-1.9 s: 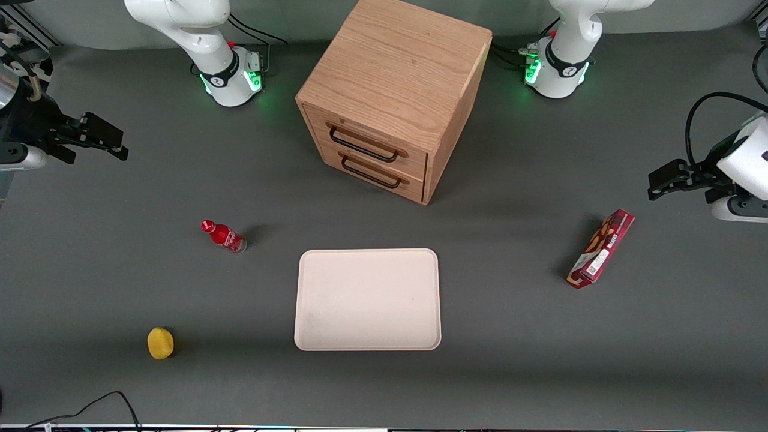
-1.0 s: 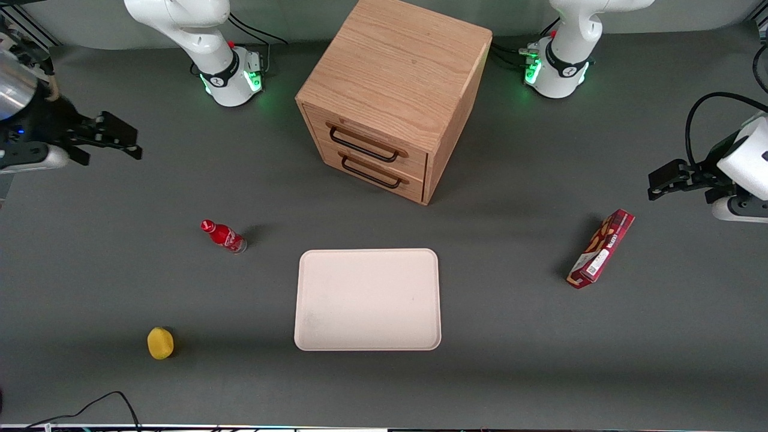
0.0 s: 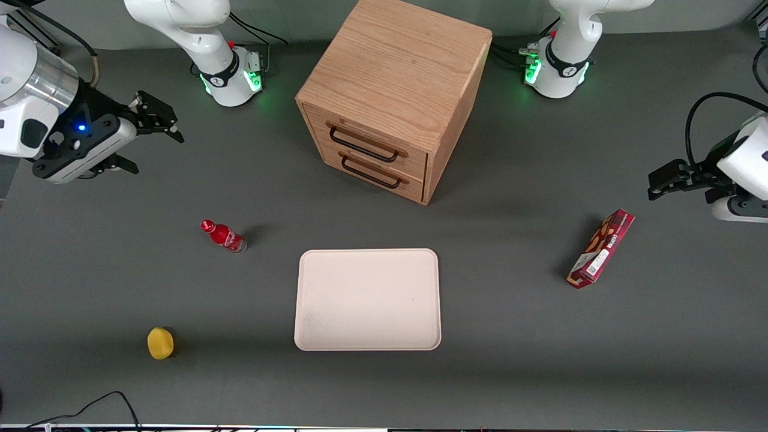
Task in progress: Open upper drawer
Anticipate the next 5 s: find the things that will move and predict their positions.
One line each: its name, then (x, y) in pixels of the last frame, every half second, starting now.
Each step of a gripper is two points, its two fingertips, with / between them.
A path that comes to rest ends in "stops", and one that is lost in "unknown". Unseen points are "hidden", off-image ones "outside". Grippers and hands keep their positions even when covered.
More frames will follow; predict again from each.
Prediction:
gripper: (139, 168)/(180, 140) (170, 172)/(203, 135) (244, 179)/(265, 139) (288, 178)/(304, 138) (316, 182)/(330, 144) (341, 174)/(352, 137) (347, 174)/(358, 137) (352, 178)/(363, 141) (357, 179)/(368, 142) stops

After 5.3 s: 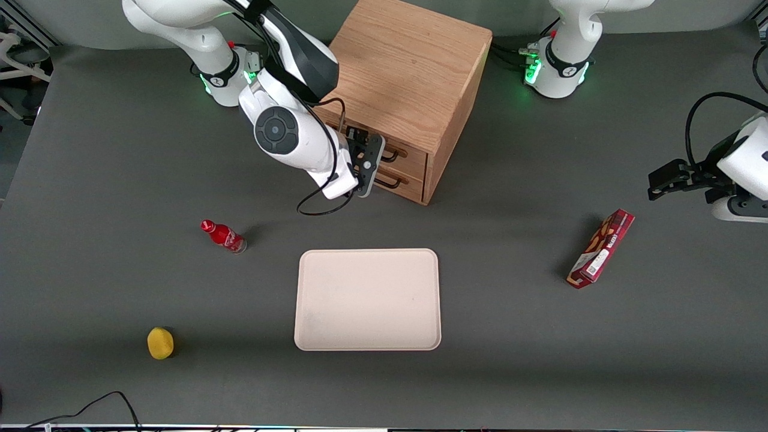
wooden upper drawer with black handle: (385, 102) (385, 102) (382, 110) (378, 117) (374, 125) (368, 136) (362, 148) (357, 160) (349, 175) (342, 188) (342, 189)
gripper: (355, 184)/(366, 149) (355, 186)/(366, 151) (349, 193)/(361, 158) (341, 205)/(355, 170) (343, 214)/(357, 179) (338, 226)/(352, 191) (328, 238)/(344, 203) (318, 251)/(335, 216) (306, 267)/(324, 232) (294, 280)/(313, 245) (291, 280)/(310, 245)

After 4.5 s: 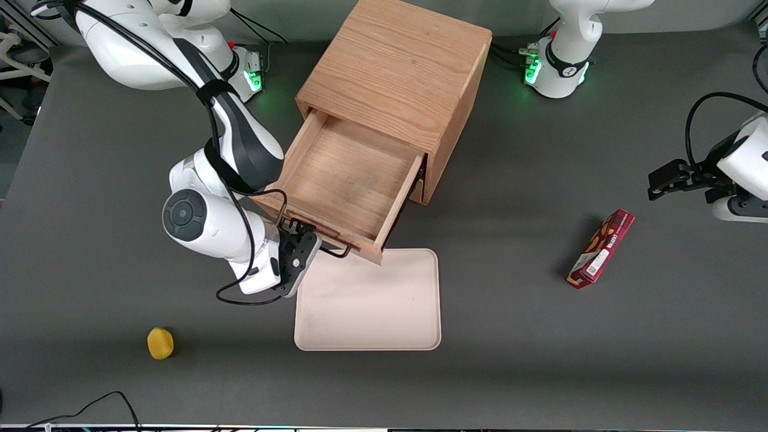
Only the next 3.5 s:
gripper: (295, 279)/(314, 244) (291, 280)/(310, 245) (280, 275)/(300, 237) (230, 248)/(257, 206) (118, 192)/(162, 166) (64, 161)/(114, 149) (59, 160)/(107, 152) (93, 155)/(139, 150)

